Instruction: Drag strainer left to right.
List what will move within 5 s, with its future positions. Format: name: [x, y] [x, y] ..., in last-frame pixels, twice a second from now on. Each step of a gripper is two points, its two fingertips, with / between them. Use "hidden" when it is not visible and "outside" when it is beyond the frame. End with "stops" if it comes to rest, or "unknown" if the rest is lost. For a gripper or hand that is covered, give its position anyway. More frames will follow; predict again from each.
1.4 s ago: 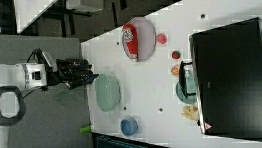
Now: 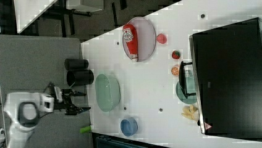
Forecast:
green oval strainer: [108, 92] [109, 93] [111, 93] [112, 93] [115, 91] [117, 88] [125, 87] [135, 87] [145, 88] [155, 88] [159, 89]
robot gripper: [86, 94]/[91, 108] [96, 91]/[100, 105] [105, 88]/[109, 103] [114, 85]/[117, 100] [116, 81]/[119, 97] [120, 78]/[122, 95] [128, 76]/[130, 95] [141, 76]/[142, 96] [154, 76]/[154, 97] [166, 76]/[166, 97] [163, 76]/[164, 95]

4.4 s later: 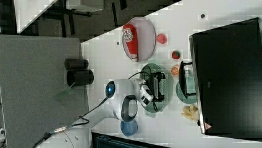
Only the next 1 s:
green oval strainer: [154, 88] [159, 89] [159, 89]
robot gripper: [165, 76]/[165, 98] [170, 75]/[170, 95] [134, 80]/[139, 97]

